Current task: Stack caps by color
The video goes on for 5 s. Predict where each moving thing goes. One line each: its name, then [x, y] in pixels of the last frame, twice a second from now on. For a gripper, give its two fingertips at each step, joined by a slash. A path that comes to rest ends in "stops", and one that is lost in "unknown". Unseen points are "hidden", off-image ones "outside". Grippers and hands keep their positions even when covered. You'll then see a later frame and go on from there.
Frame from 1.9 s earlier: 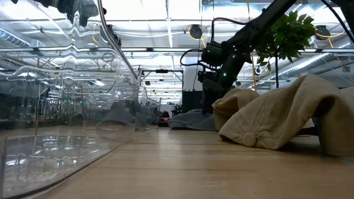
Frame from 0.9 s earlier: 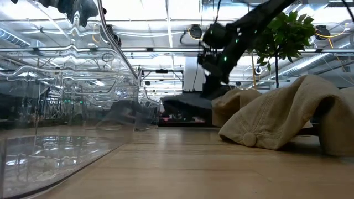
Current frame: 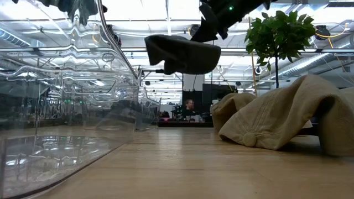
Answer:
dark gray baseball cap: [183, 54] [179, 47] [176, 41] [173, 35] [170, 27] [169, 22] [169, 19] [169, 18] [155, 21] [133, 25] [119, 32]
robot's left gripper: [107, 7]/[107, 6] outside [129, 13]/[129, 12] [135, 41]/[138, 26] [146, 40]/[148, 19] [153, 6]/outside outside outside outside outside [134, 2]/[134, 2]
robot's right gripper: [192, 43]/[192, 43] [189, 37]/[189, 37] [184, 27]/[184, 27] [183, 23]/[183, 23] [181, 16]/[181, 16] [180, 15]/[180, 15] [181, 16]/[181, 16] [181, 16]/[181, 16] [182, 23]/[182, 23] [182, 24]/[183, 25] [187, 39]/[188, 39]

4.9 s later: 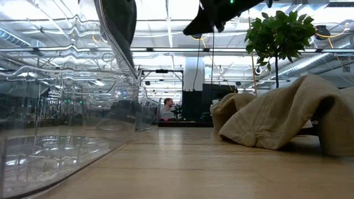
dark gray baseball cap: [115, 29] [132, 39] [131, 19] [133, 4] [139, 2] [145, 5] [150, 10] [157, 29] [166, 19] [164, 10] [159, 2]
robot's left gripper: outside outside outside outside outside outside outside [122, 3]/[127, 1] [118, 36]/[122, 32] [137, 27]/[135, 17] [136, 14]/outside
robot's right gripper: [185, 33]/[187, 34] [190, 56]/[192, 57] [187, 33]/[186, 38] [186, 18]/[177, 39] [185, 0]/[172, 23] outside/[171, 8] [173, 7]/[173, 8] [171, 31]/[171, 31] [178, 20]/[178, 20] outside outside

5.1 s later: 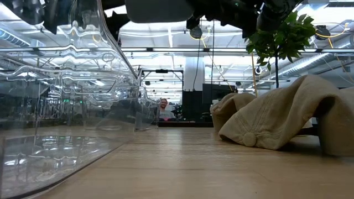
dark gray baseball cap: [158, 1] [158, 1] [157, 2] [157, 3] [156, 4] [149, 4] [135, 13] [131, 40] [141, 58] [148, 71] [150, 85]
clear plastic bin: [123, 108] [123, 108] [123, 108] [123, 108] [123, 108] [123, 108] [123, 108] [123, 108] [124, 108] [125, 108] [137, 108]
robot's left gripper: [135, 10]/outside outside outside outside outside outside outside [116, 33]/[116, 32] [122, 53]/[122, 53] [127, 59]/[127, 59] [132, 77]/[131, 74]
robot's right gripper: outside outside outside outside outside outside/[172, 1] [172, 27]/[170, 37] [192, 20]/[191, 29] [193, 24]/[193, 32] [196, 30]/[195, 38] [196, 30]/[195, 38]

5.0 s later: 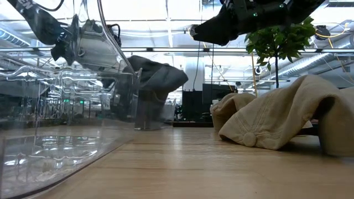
dark gray baseball cap: [150, 86] [145, 96] [145, 104] [145, 107] [149, 107] [154, 108] [153, 107] [139, 109] [141, 109] [143, 109] [139, 109]
clear plastic bin: [138, 108] [138, 108] [138, 108] [138, 108] [141, 108] [146, 108] [143, 108] [132, 108] [133, 108] [134, 108] [131, 108]
robot's left gripper: [132, 77]/[131, 74] [122, 64]/[126, 60] [124, 63]/[126, 61] [120, 94]/[120, 94] [134, 100]/[135, 100] [139, 106]/[140, 106] [137, 114]/[137, 114] [128, 108]/[128, 108] [135, 89]/[135, 89] [132, 90]/[132, 90] [123, 94]/[123, 94]

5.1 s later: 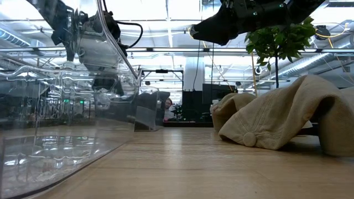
dark gray baseball cap: [138, 109] [132, 109] stops
clear plastic bin: [130, 108] [123, 108] [118, 108] stops
tan baseball cap: [293, 116] [293, 116] [293, 116] [293, 116] [293, 116] [293, 116] [293, 116] [293, 116] [294, 116] [301, 117] [306, 112]
robot's left gripper: [122, 94]/[122, 94] [114, 93]/[114, 93] [114, 89]/[114, 88] [123, 43]/[123, 43] outside outside stops
robot's right gripper: [195, 28]/[194, 36] [195, 28]/[195, 36] [195, 28]/[194, 36] [198, 24]/[197, 32] outside outside outside outside outside outside outside

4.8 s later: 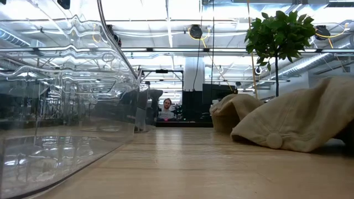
dark gray baseball cap: hidden hidden hidden hidden [304, 5] [238, 12] [216, 28] [208, 32] [203, 32] [202, 36] [204, 42]
tan baseball cap: [310, 117] [301, 106] [298, 83] [296, 83] [289, 103] [285, 121] stops
robot's left gripper: outside outside outside outside outside outside outside outside outside outside [149, 32]/[150, 32]
robot's right gripper: outside outside outside outside outside outside [224, 24]/[224, 24] [217, 43]/[218, 43] [208, 32]/[208, 32] [204, 40]/[204, 41] [212, 41]/[212, 42]

